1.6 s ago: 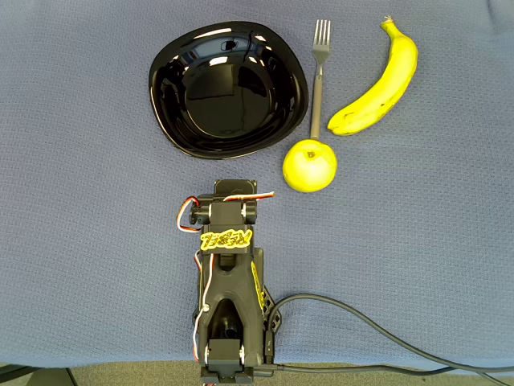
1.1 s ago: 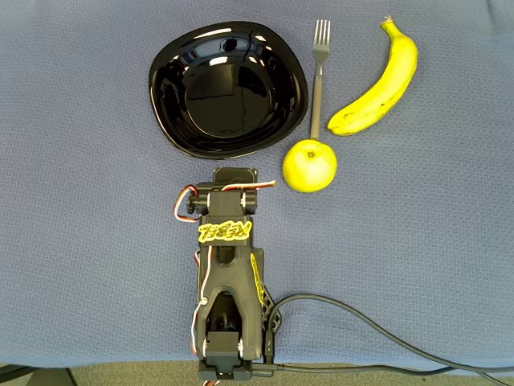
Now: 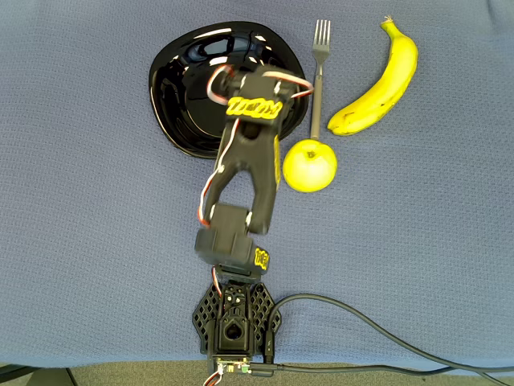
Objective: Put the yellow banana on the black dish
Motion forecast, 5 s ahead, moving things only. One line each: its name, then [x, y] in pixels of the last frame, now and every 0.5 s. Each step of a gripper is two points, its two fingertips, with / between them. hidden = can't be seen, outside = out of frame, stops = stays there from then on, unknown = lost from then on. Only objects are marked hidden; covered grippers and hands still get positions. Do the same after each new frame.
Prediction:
black robot gripper: [257, 116]/[264, 109] [286, 103]/[297, 99] [313, 91]/[330, 91] [329, 87]/[364, 100] [344, 89]/[386, 113] [352, 92]/[395, 120] [354, 94]/[396, 121] [356, 96]/[397, 123] [356, 98]/[389, 124] [356, 101]/[376, 123] [353, 101]/[372, 125]

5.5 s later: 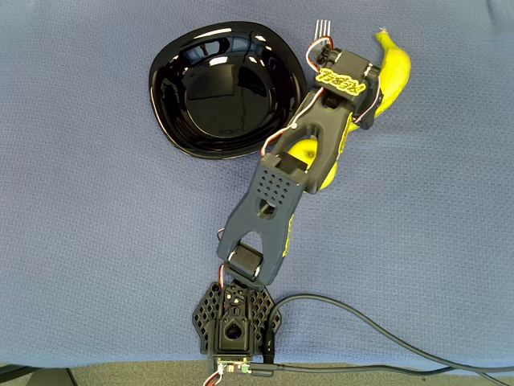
yellow banana: [377, 92] [356, 77] [314, 65] [273, 57] [249, 58] [234, 65] [226, 67] [236, 73] [251, 85] [255, 86] [255, 86]
black robot gripper: [349, 98]/[367, 126] [333, 91]/[359, 109] [302, 82]/[330, 80] [273, 75]/[295, 54] [257, 75]/[266, 45] [244, 81]/[250, 49] [239, 81]/[244, 49] [250, 85]/[256, 51] [267, 96]/[274, 58] [271, 98]/[279, 59] [261, 99]/[268, 61]

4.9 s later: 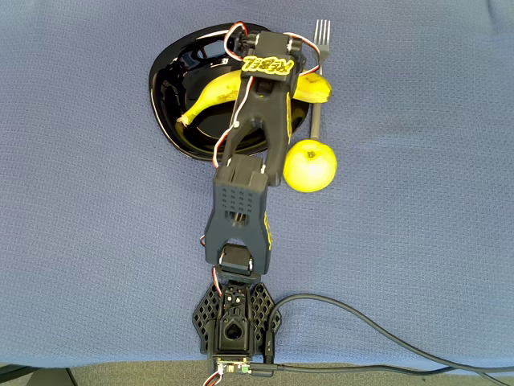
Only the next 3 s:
black robot gripper: [263, 94]/[270, 56] [254, 121]/[259, 82] [238, 162]/[242, 123] [224, 194]/[221, 160] [224, 204]/[219, 173] [228, 206]/[224, 175] [230, 206]/[227, 175]

